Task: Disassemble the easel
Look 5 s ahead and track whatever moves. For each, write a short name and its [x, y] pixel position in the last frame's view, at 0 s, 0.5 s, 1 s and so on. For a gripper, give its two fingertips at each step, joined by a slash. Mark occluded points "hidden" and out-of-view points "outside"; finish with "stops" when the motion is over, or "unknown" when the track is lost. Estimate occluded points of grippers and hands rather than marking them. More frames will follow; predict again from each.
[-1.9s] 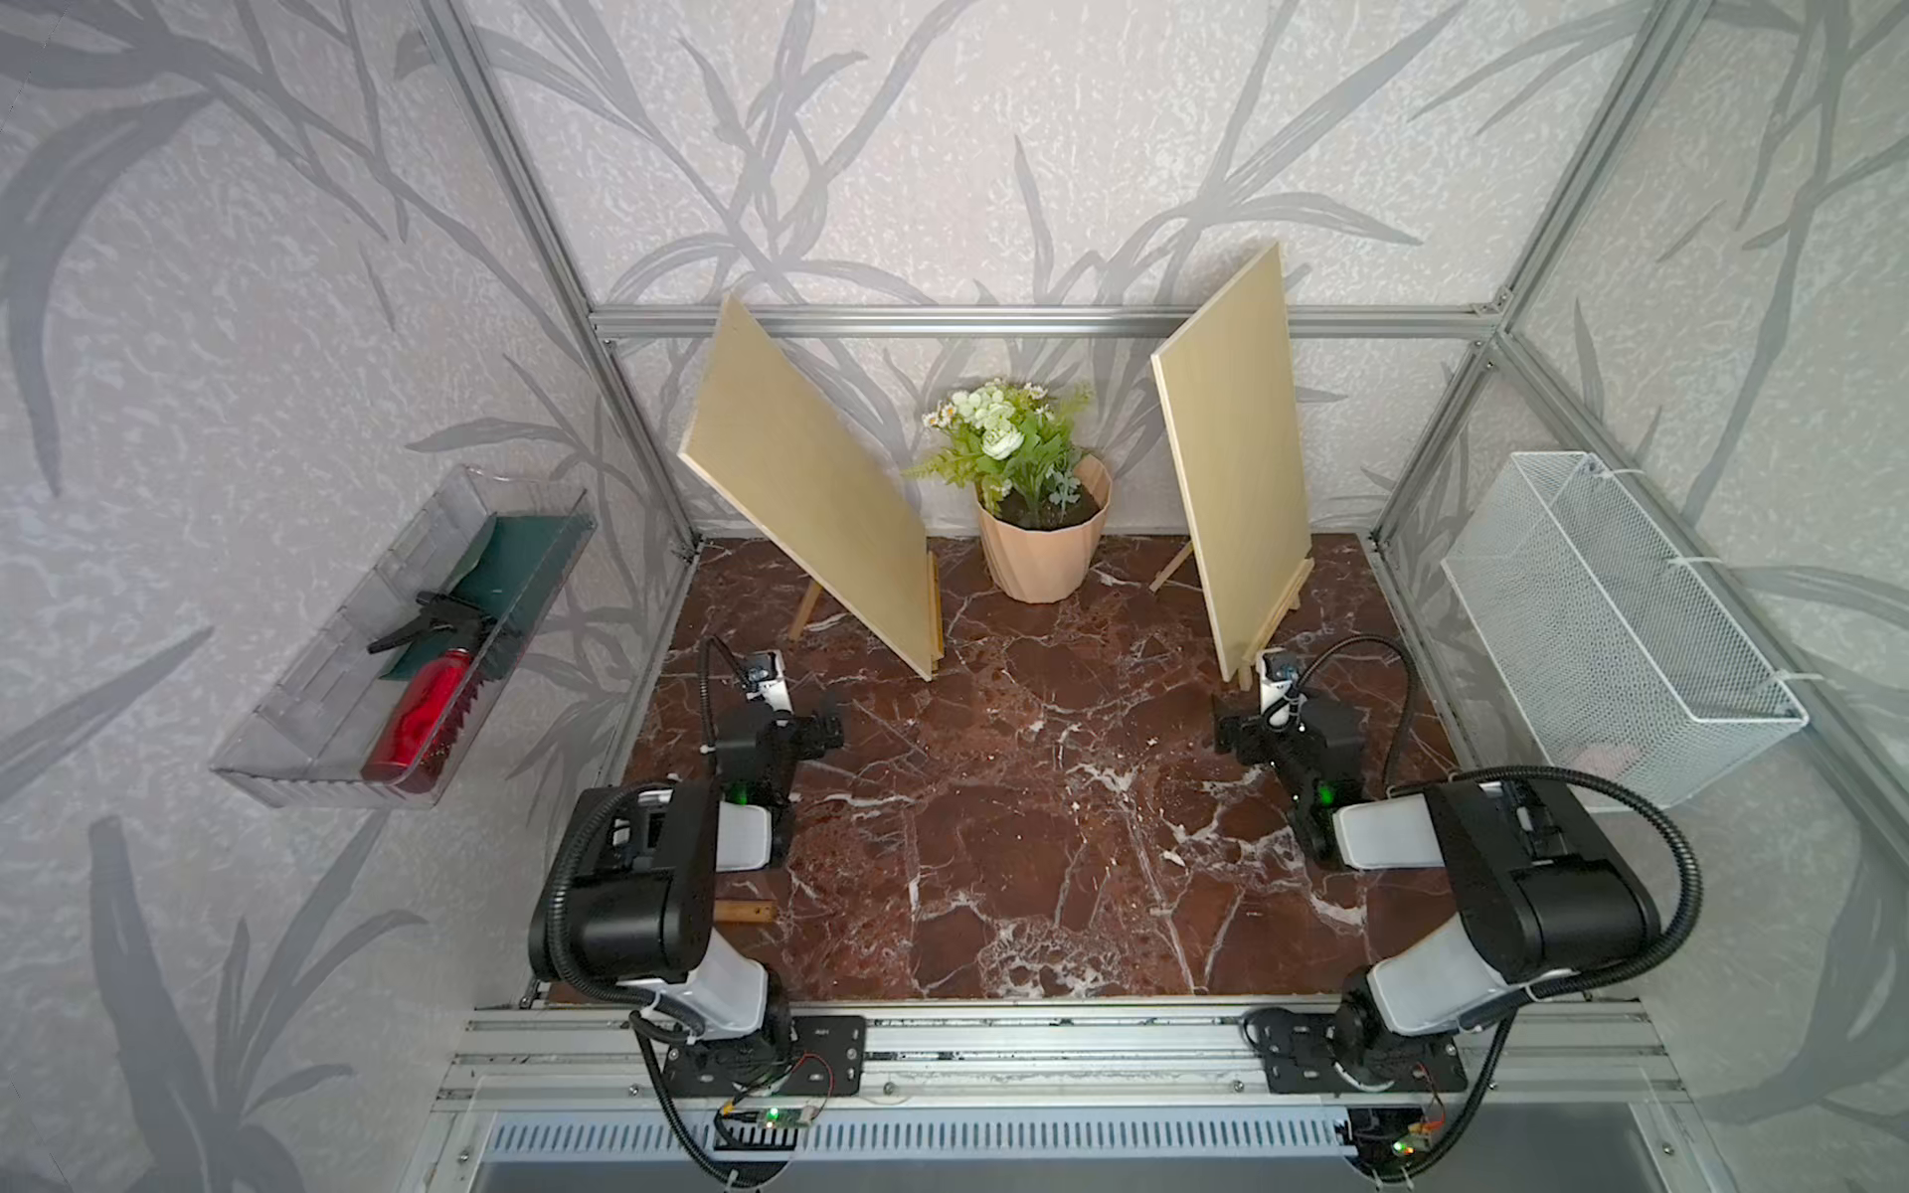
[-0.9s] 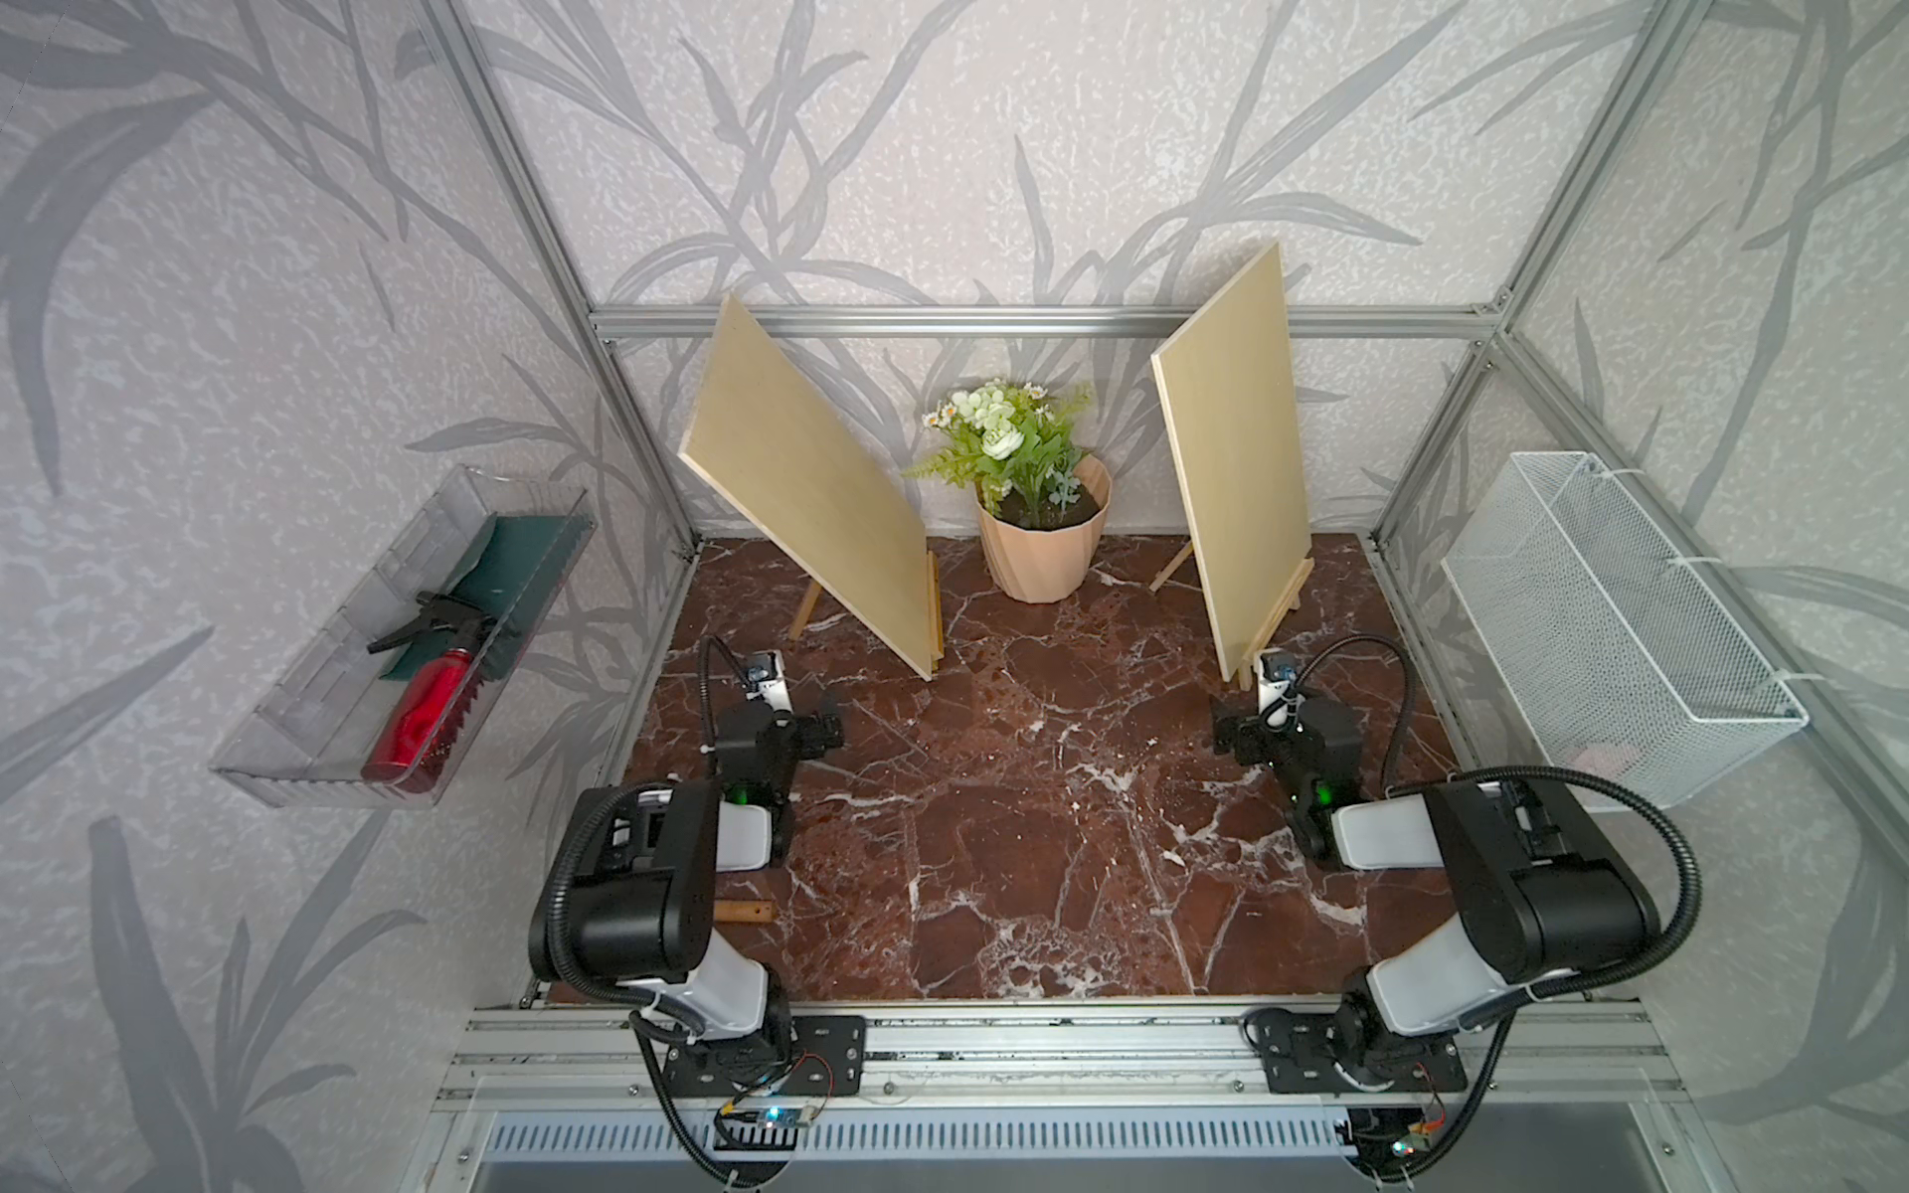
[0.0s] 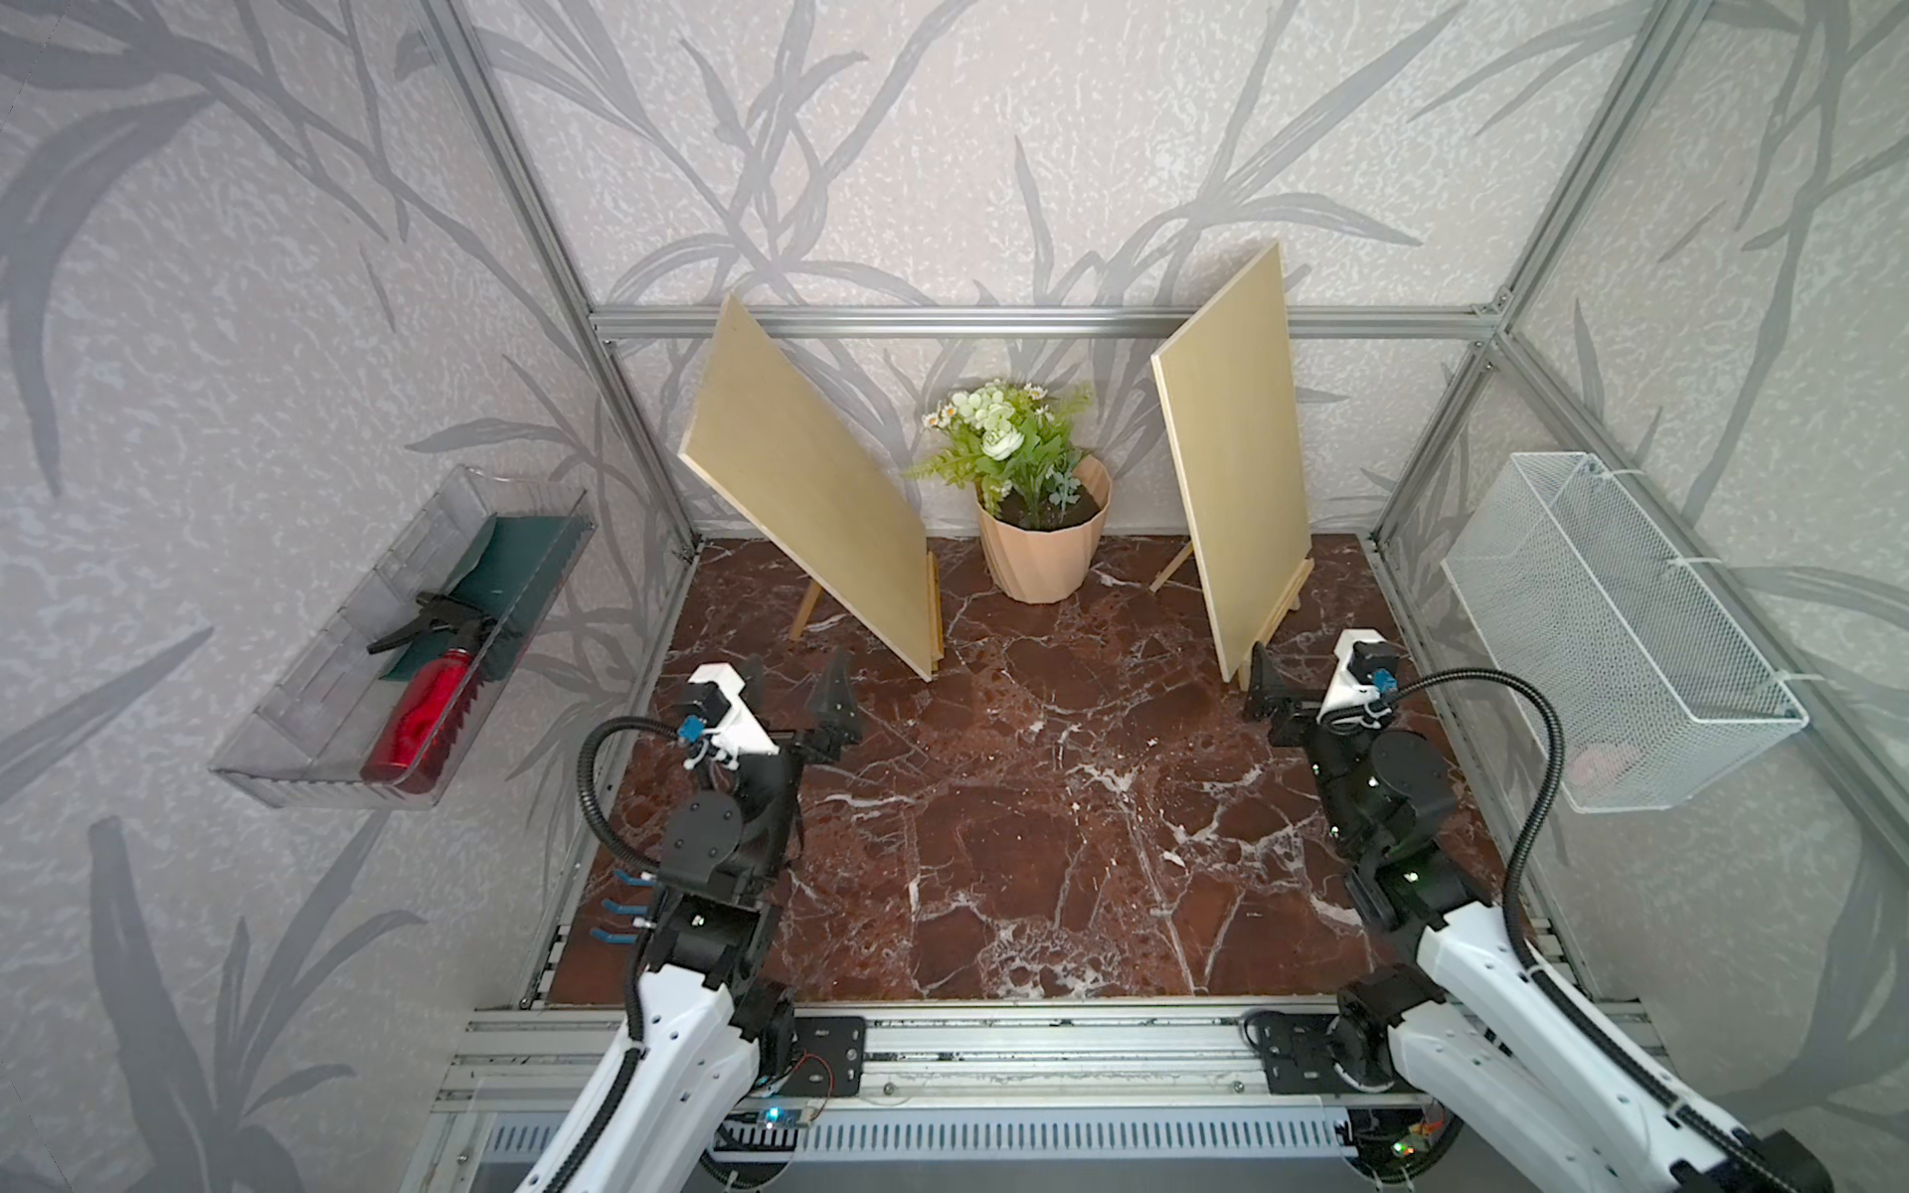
light wooden board: [1238, 456] [1238, 456] [1238, 456] [1238, 456] [1238, 456] [1238, 456] [1238, 456] [1240, 456] [1255, 461] [1263, 463] [1275, 467]
robot's left gripper: [757, 657]/[837, 651] [814, 669]/[878, 658] [986, 625]/[1060, 632] [1126, 585]/[1196, 598] [1180, 532]/[1245, 543] [1184, 497]/[1237, 503] [1183, 473]/[1220, 476] [1200, 481]/[1218, 483] [1208, 479]/[1215, 480] [1221, 489]/[1228, 491] [1233, 493]/[1240, 495]
robot's right gripper: [1254, 645]/[1341, 646] [1184, 660]/[1229, 645] [1131, 766]/[1192, 744] [1156, 785]/[1223, 775] [1159, 777]/[1225, 769] [1153, 778]/[1219, 769] [1143, 782]/[1207, 771] [1137, 783]/[1198, 771] stops

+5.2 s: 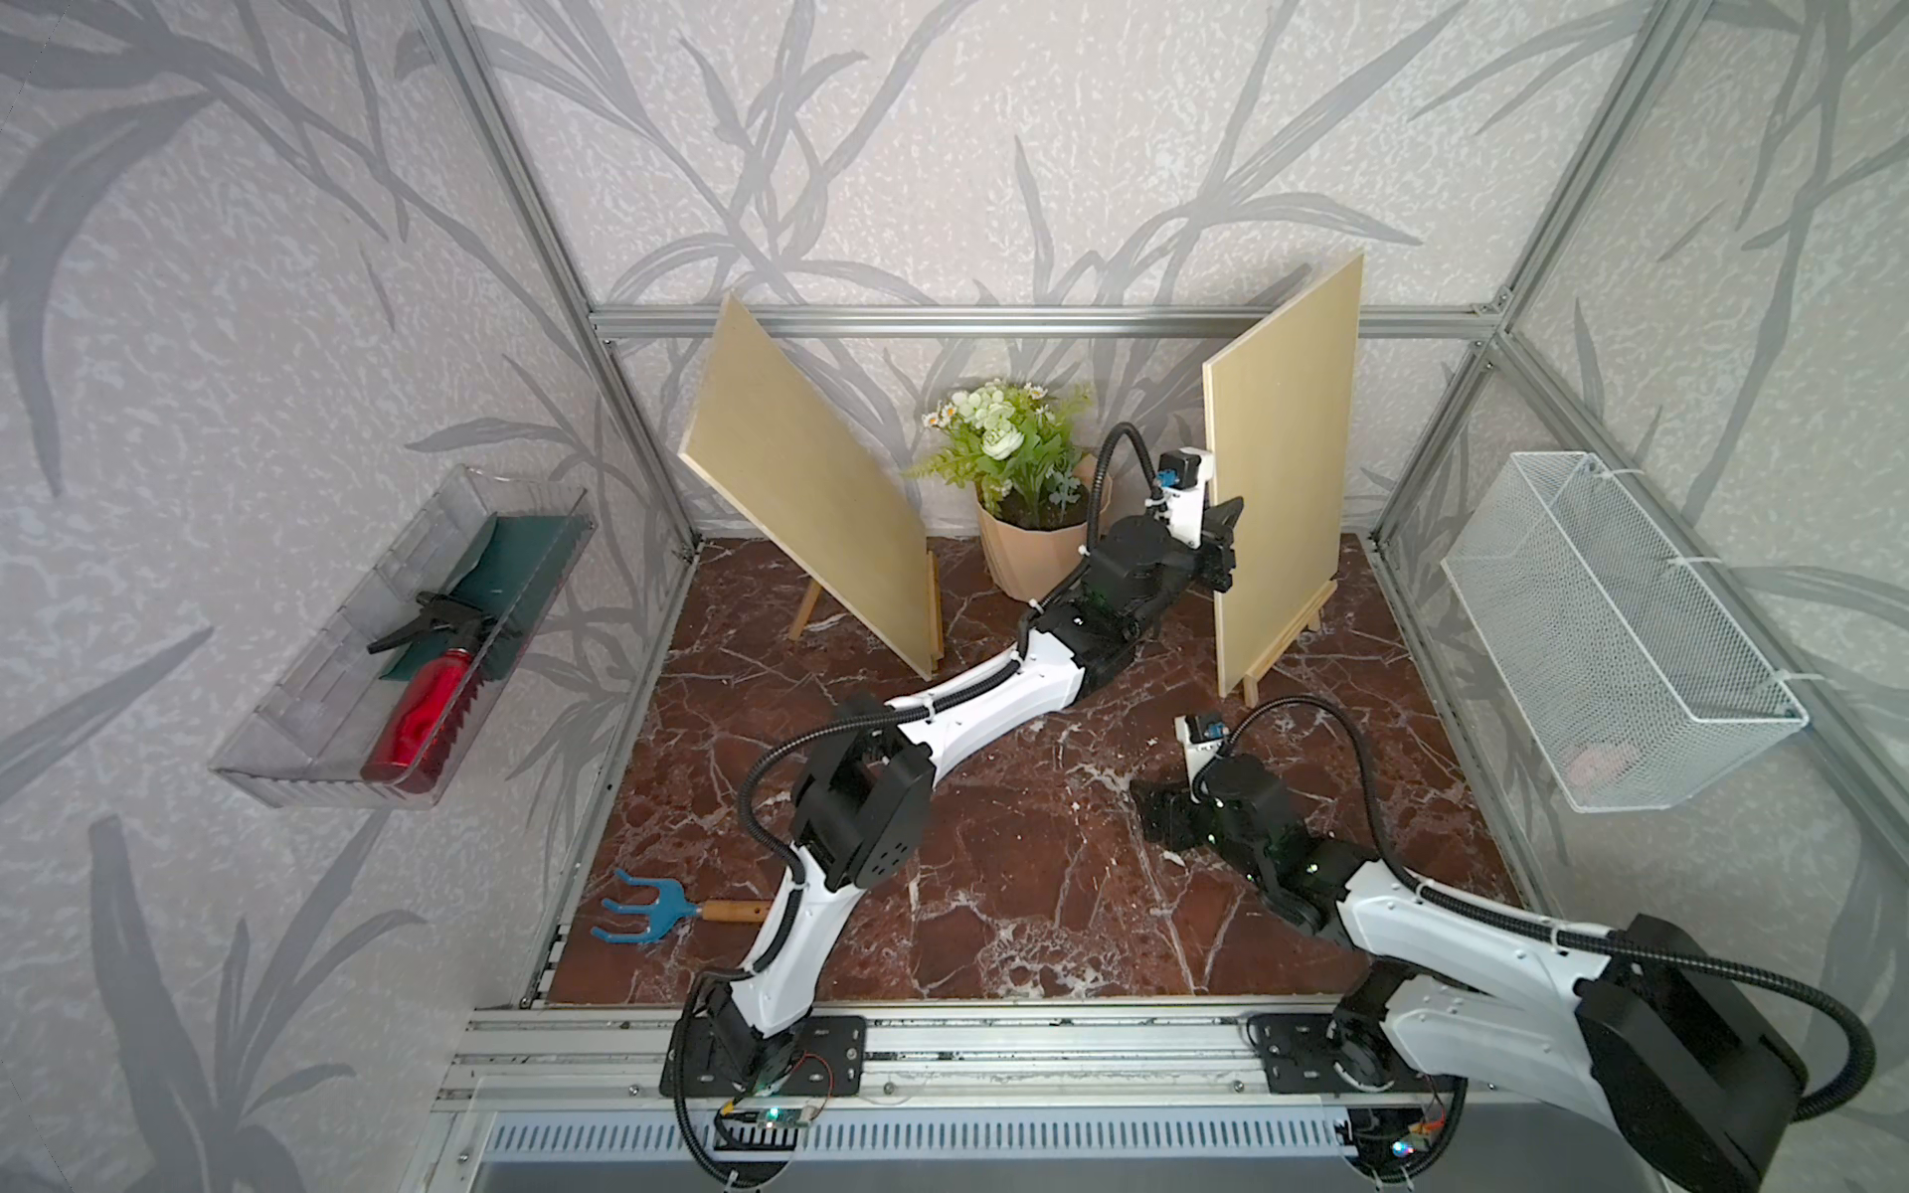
light wooden board: [1280, 468] [1287, 472] [1294, 474] [1300, 474] [1303, 474] [1304, 470] [1304, 459] [1271, 443] [1144, 452] [1050, 467] [1024, 477]
robot's left gripper: [1236, 494]/[1242, 496] [1243, 494]/[1250, 497] [1249, 486]/[1256, 489] [1258, 479]/[1265, 482] [1262, 460]/[1270, 462] [1267, 445]/[1275, 448] [1265, 406]/[1273, 409] [1211, 407]/[1220, 410] [1064, 420]/[1073, 422] [965, 440]/[975, 441] [945, 448]/[953, 449]
robot's right gripper: [1133, 784]/[1190, 771] [1133, 781]/[1189, 768] [1133, 781]/[1189, 769] [1133, 782]/[1188, 769] [1131, 779]/[1185, 766] [1132, 782]/[1185, 768] [1132, 781]/[1185, 768] [1125, 777]/[1176, 761] [1091, 799]/[1124, 774] [1056, 813]/[1064, 802] [1033, 793]/[1030, 796]

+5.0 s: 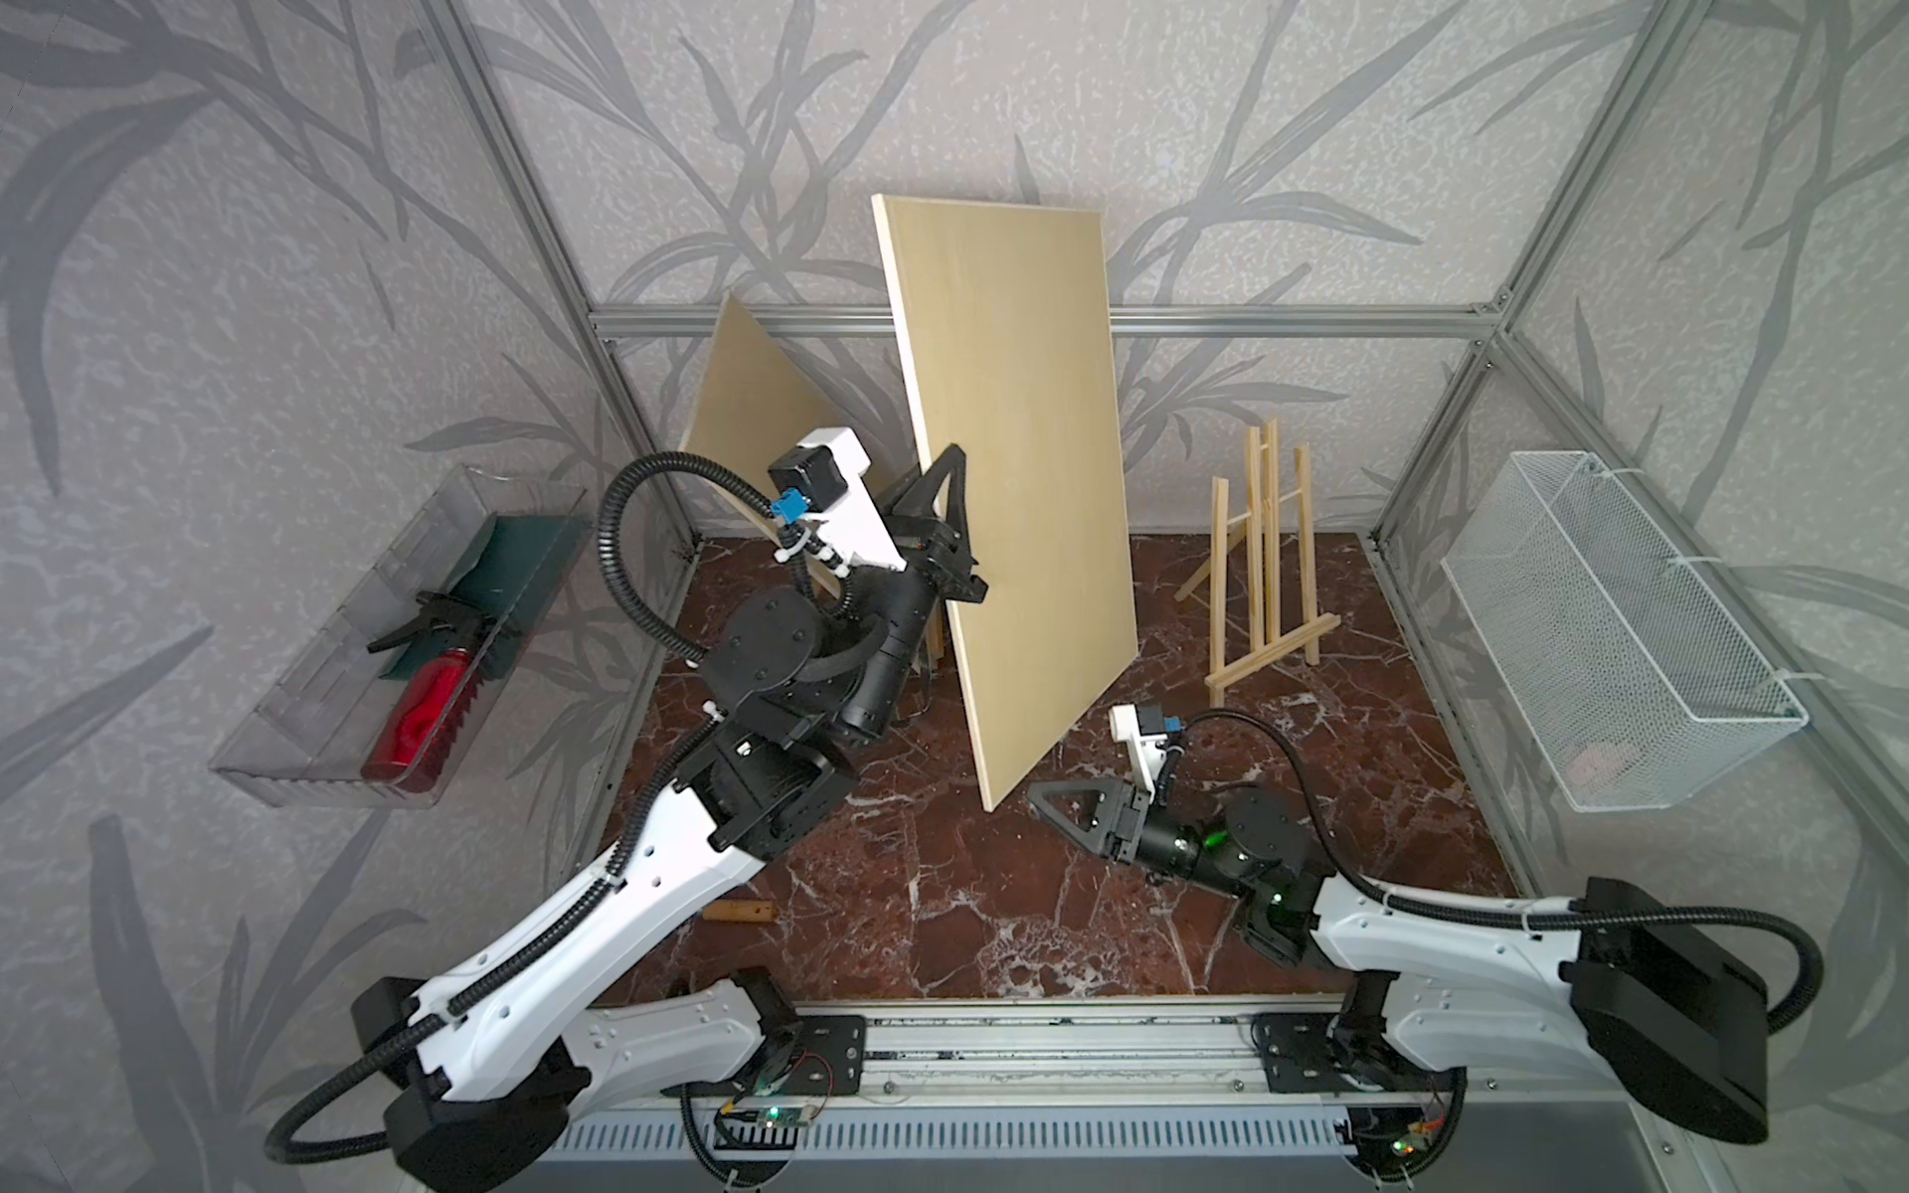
light wooden board: [1023, 477] [981, 471] [935, 502] [889, 533] [925, 585] [968, 643] [1003, 701] [1062, 755] [1127, 793] [1112, 799] [1086, 809]
robot's left gripper: [943, 449]/[952, 449] [898, 464]/[906, 463] [790, 532]/[794, 531] [772, 610]/[773, 609] [822, 660]/[822, 658] [876, 736]/[877, 736] [915, 786]/[918, 783] [950, 832]/[954, 829] [952, 855]/[953, 854] [924, 853]/[947, 850] [911, 806]/[955, 802]
robot's right gripper: [1028, 789]/[1026, 792] [1013, 726]/[1002, 730] [1033, 716]/[1025, 715] [1058, 699]/[1054, 700] [1098, 723]/[1095, 724] [1142, 769]/[1139, 770] [1166, 796]/[1165, 799] [1200, 841]/[1199, 844] [1225, 858]/[1227, 861] [1222, 863]/[1225, 865] [1203, 855]/[1207, 858]

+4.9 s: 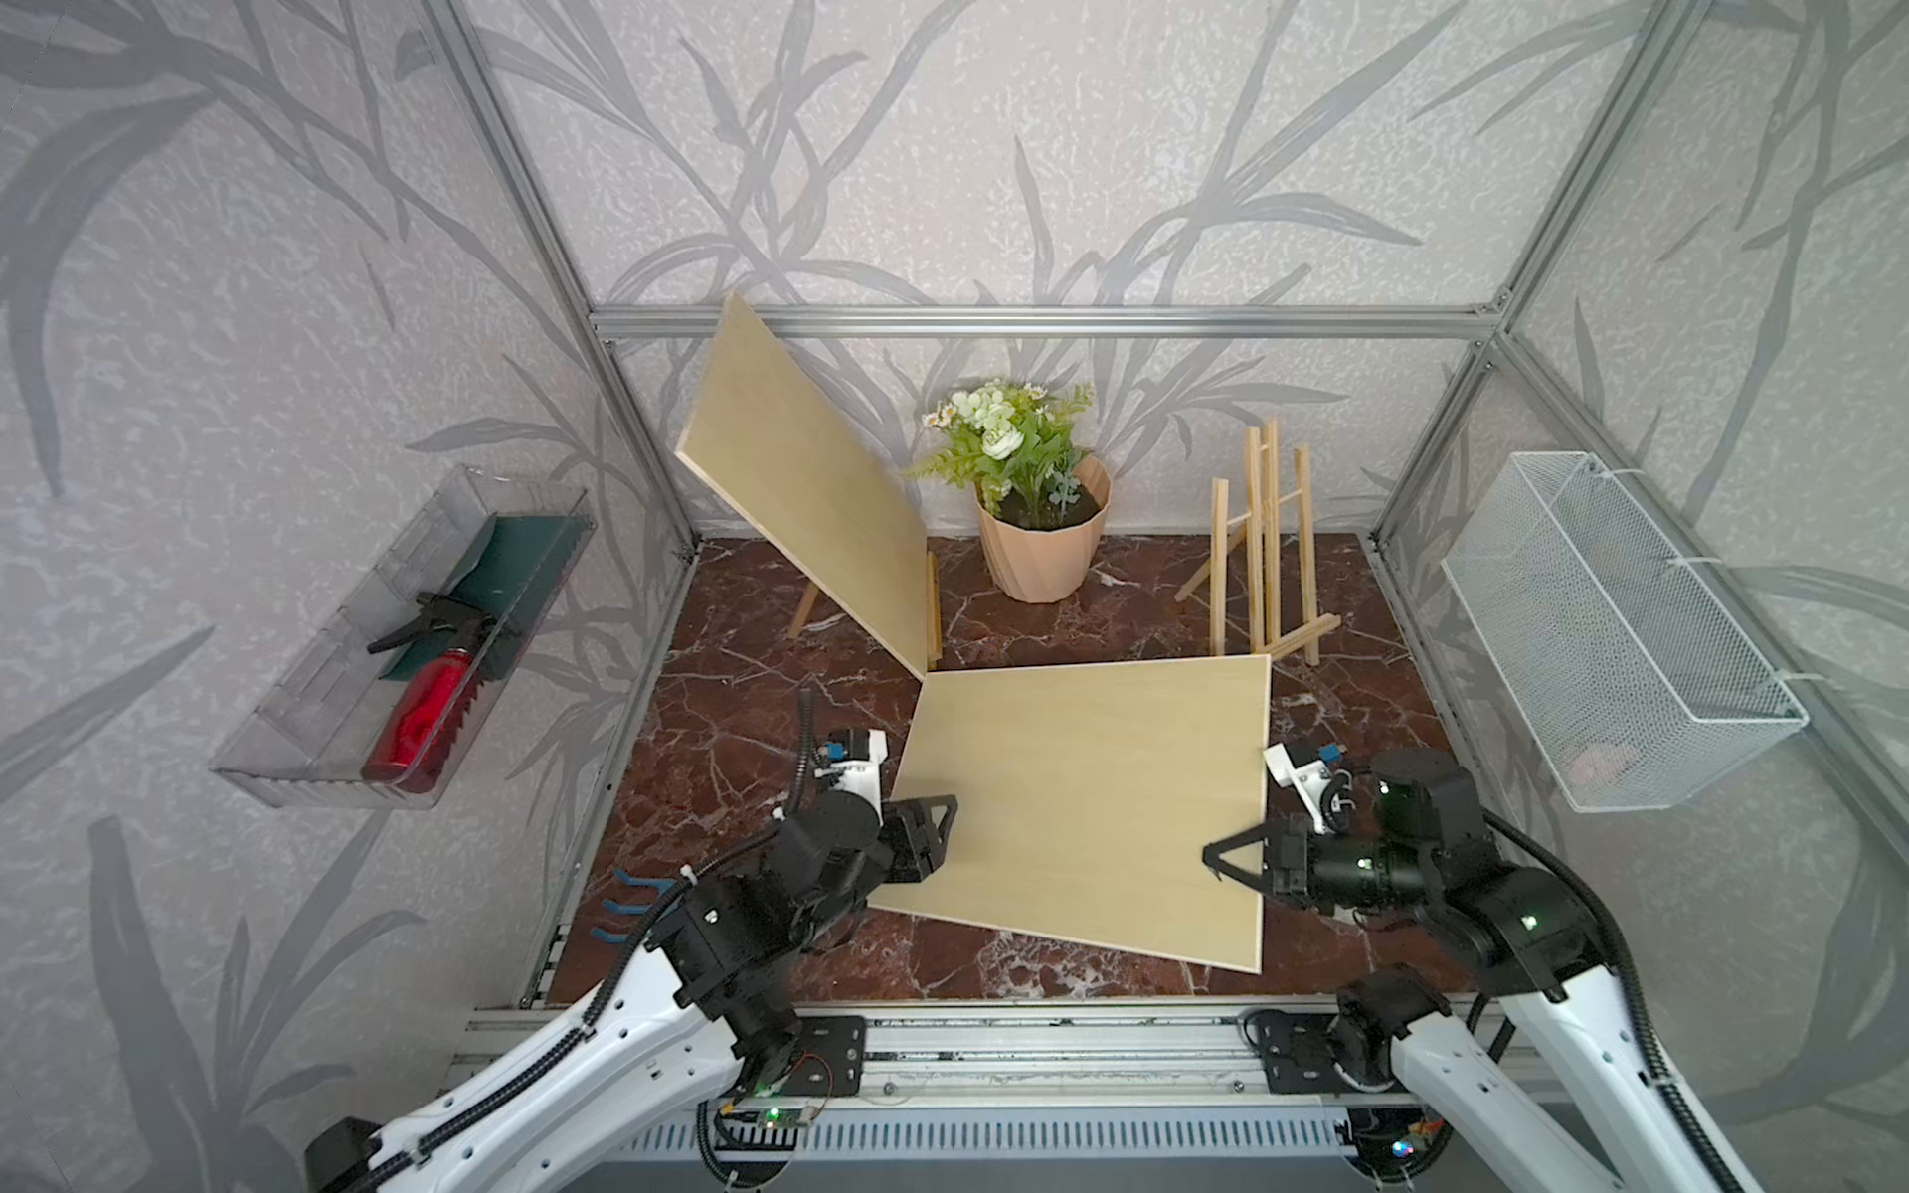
light wooden board: [1086, 808] [1092, 811] [1086, 817] [1046, 808] [1014, 802] [1002, 817] [1008, 823] [1005, 829] stops
robot's left gripper: [912, 805]/[954, 801] [917, 805]/[962, 803] [911, 813]/[956, 812] [907, 808]/[952, 807] [894, 804]/[940, 801] [879, 802]/[924, 798] [877, 803]/[922, 798] [873, 805]/[921, 799] [868, 805]/[924, 798] [869, 805]/[938, 799] [890, 806]/[958, 806]
robot's right gripper: [1204, 857]/[1208, 860] [1210, 855]/[1214, 858] [1209, 848]/[1213, 852] [1170, 829]/[1173, 832] [1140, 821]/[1143, 824] [1137, 838]/[1140, 842] [1150, 846]/[1159, 854] [1156, 846]/[1175, 860] [1174, 847]/[1204, 867] [1212, 819]/[1260, 843] [1232, 701]/[1287, 718]

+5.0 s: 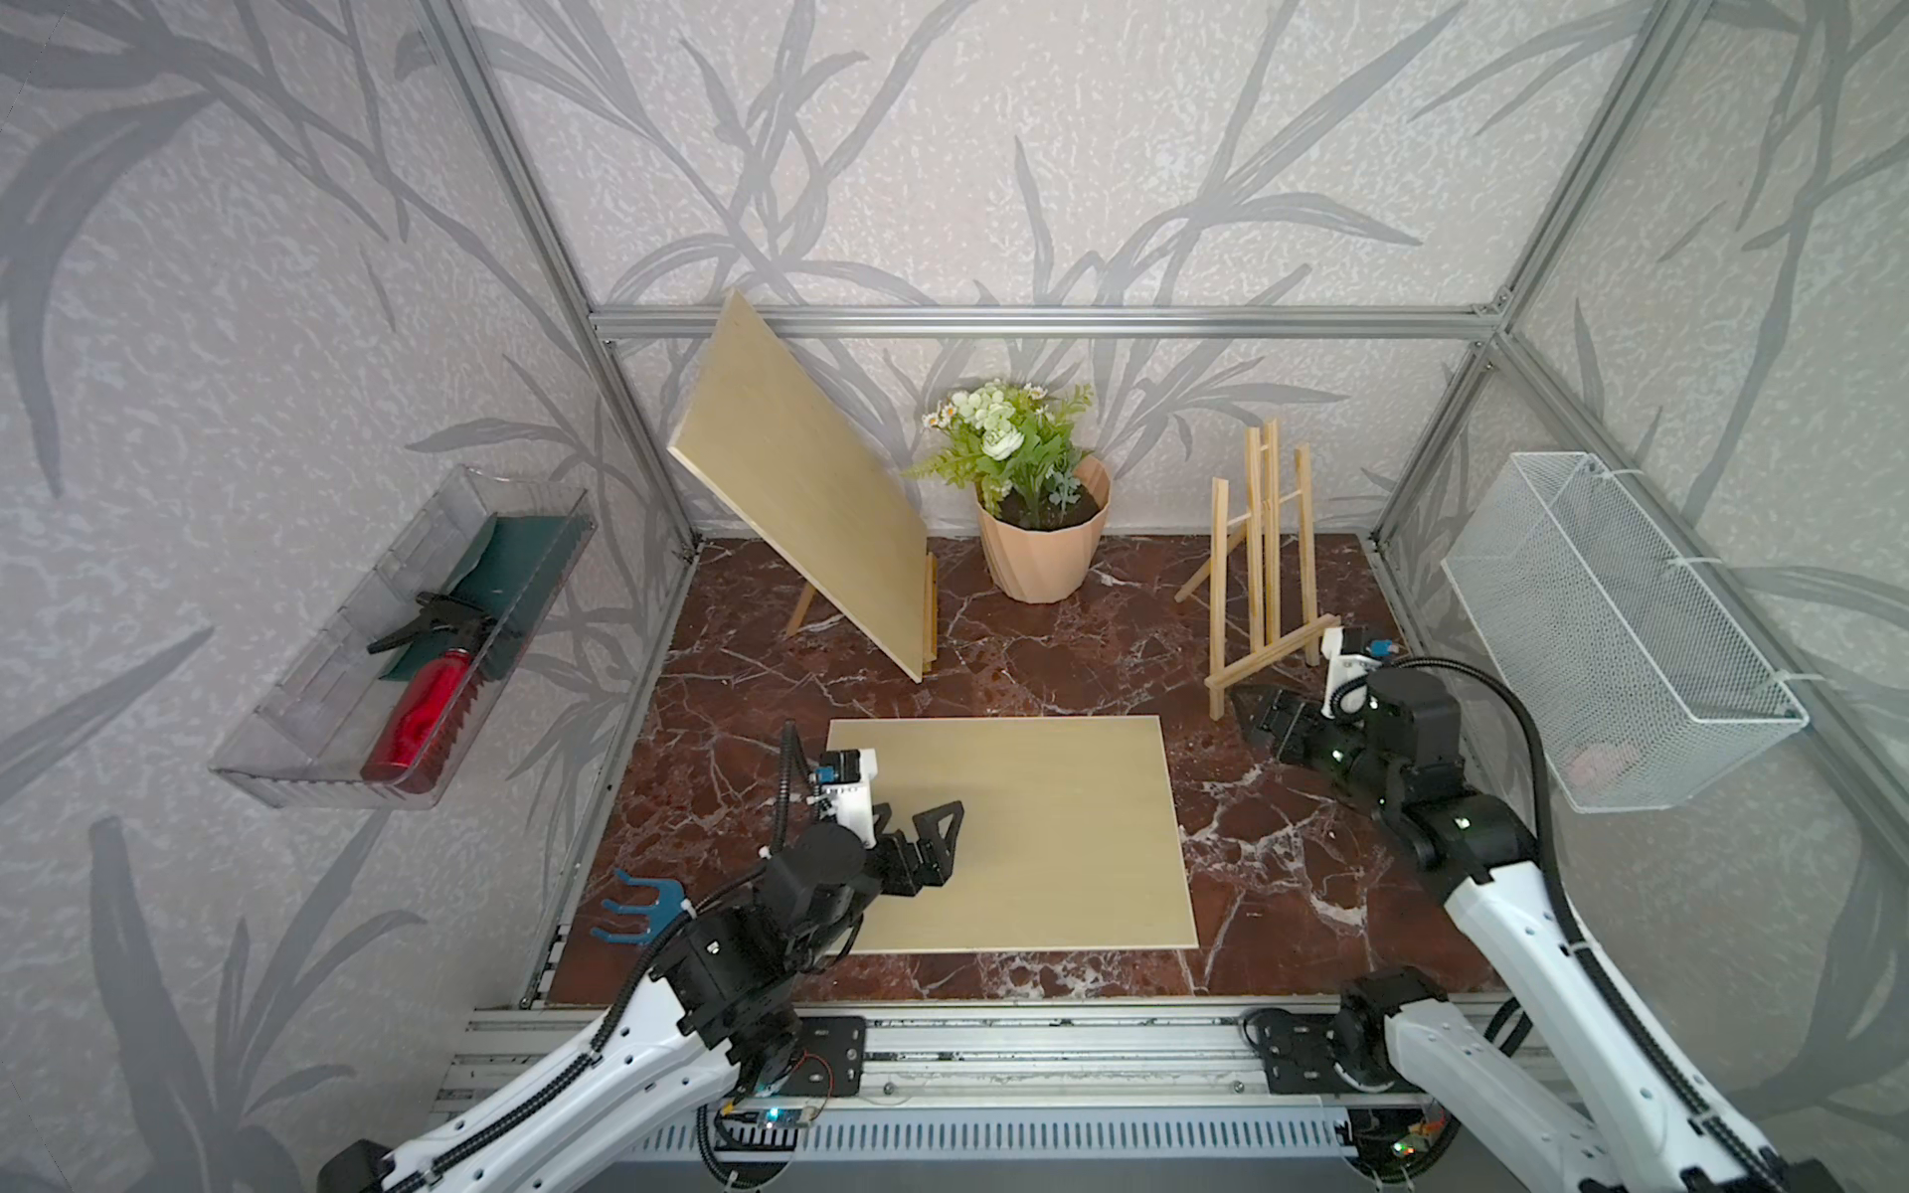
small wooden easel: [1262, 573] [1262, 573] [1262, 573] [1259, 573] [1259, 576] [1196, 656] [1125, 731] [1121, 740] [1132, 739] [1154, 735] [1167, 729]
robot's left gripper: [891, 807]/[959, 807] [916, 812]/[979, 817] [934, 813]/[994, 822] [935, 815]/[991, 827] [932, 812]/[987, 824] [931, 809]/[976, 818] [948, 774]/[984, 776] [987, 763]/[1007, 763] [1037, 772]/[1040, 772] [1113, 782]/[1115, 782] [1125, 774]/[1127, 774]
robot's right gripper: [1230, 691]/[1286, 706] [1194, 618]/[1239, 620] [1183, 589]/[1221, 586] [1185, 581]/[1208, 577] [1191, 586]/[1201, 584] [1165, 648]/[1170, 642] [1092, 774]/[1093, 765] [1097, 780]/[1097, 770] [1113, 777]/[1111, 767] [1127, 765]/[1125, 755] [1133, 757]/[1131, 748]

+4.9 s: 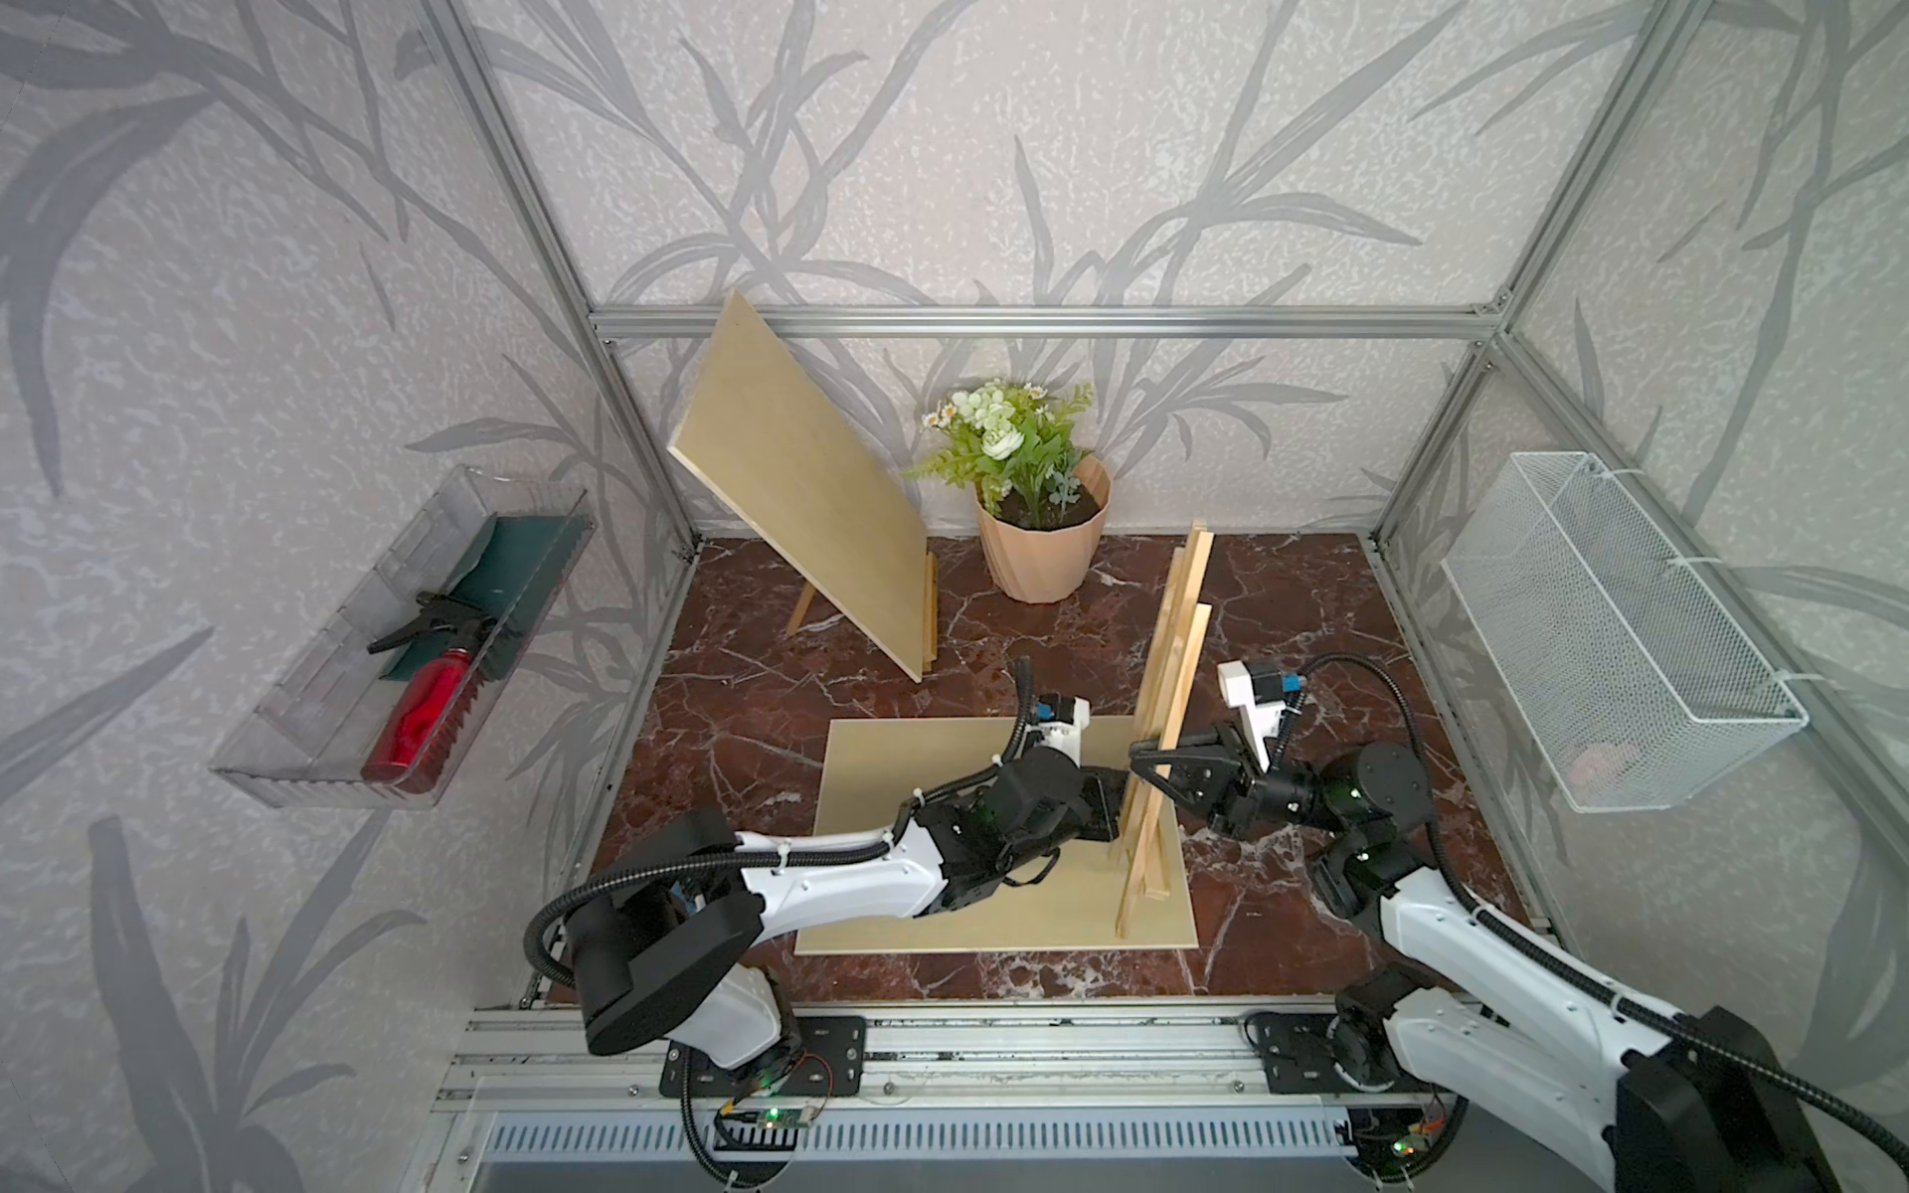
small wooden easel: [1166, 731] [1172, 722] [1185, 724] [1228, 710] [1317, 650] [1308, 606] [1286, 624] [1263, 642] [1252, 644] [1256, 620] [1259, 617]
robot's left gripper: [1127, 777]/[1129, 777] [1123, 768]/[1126, 768] [1132, 790]/[1135, 790] [999, 826]/[1021, 833] [937, 878]/[961, 890] [930, 888]/[959, 901] stops
robot's right gripper: [1131, 759]/[1130, 750] [1139, 752]/[1137, 743] [1139, 757]/[1137, 748] [1174, 728]/[1178, 722] [1246, 646]/[1258, 645] [1226, 587]/[1238, 586] [1197, 587]/[1207, 584] [1170, 637]/[1181, 635] [1197, 633]/[1207, 632] [1203, 614]/[1212, 613] [1201, 606]/[1228, 607]

